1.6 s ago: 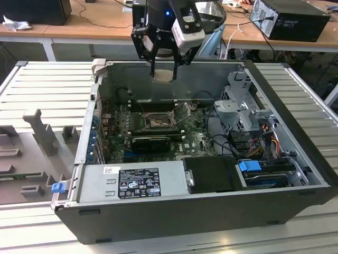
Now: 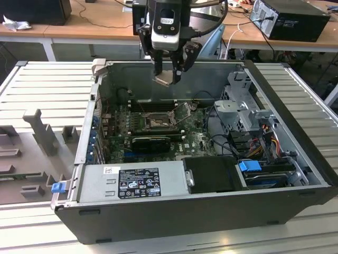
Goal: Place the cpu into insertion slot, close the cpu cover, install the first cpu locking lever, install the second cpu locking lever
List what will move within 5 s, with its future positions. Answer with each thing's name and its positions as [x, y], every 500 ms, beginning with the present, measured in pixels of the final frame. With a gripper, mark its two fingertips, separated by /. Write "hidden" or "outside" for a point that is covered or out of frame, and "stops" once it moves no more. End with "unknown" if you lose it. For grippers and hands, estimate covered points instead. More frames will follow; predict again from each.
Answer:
gripper: [175, 83]/[160, 76] [175, 84]/[161, 76] [175, 85]/[162, 76] [175, 86]/[163, 77] [175, 86]/[164, 77] [175, 88]/[164, 78] [175, 88]/[164, 78] [174, 89]/[165, 79] [174, 90]/[165, 80] stops

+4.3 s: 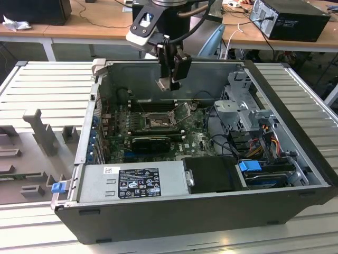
gripper: [174, 90]/[166, 80] [173, 91]/[167, 81] [173, 92]/[167, 81] [173, 92]/[167, 81] [173, 93]/[167, 82] [173, 94]/[168, 82] [173, 94]/[168, 83] [172, 95]/[168, 84] stops

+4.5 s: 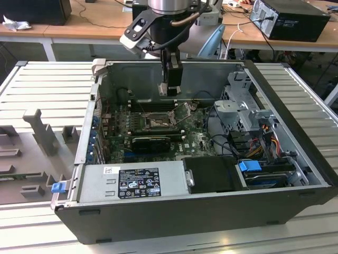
square silver cpu chip: [170, 89] [170, 90] [170, 90] [170, 91] [169, 92] [169, 94] [169, 95] [169, 97] [168, 98] stops
gripper: [172, 97]/[169, 85] [171, 97]/[169, 86] [171, 98]/[169, 87] [171, 99]/[169, 87] [171, 100]/[169, 88] [171, 101]/[169, 90] [170, 104]/[169, 92] [170, 105]/[168, 94] stops

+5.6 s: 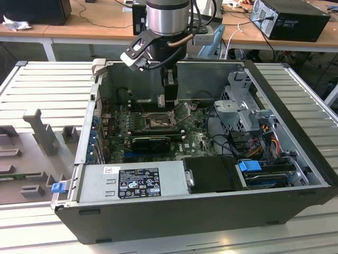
square silver cpu chip: [168, 101] [168, 101] [167, 102] [167, 103] [167, 103] [167, 104] [166, 105] stops
gripper: [170, 108]/[168, 97] [169, 109]/[168, 98] [169, 110]/[168, 99] [169, 110]/[167, 99] [168, 111]/[167, 99] [168, 112]/[167, 100] [168, 113]/[166, 102] stops

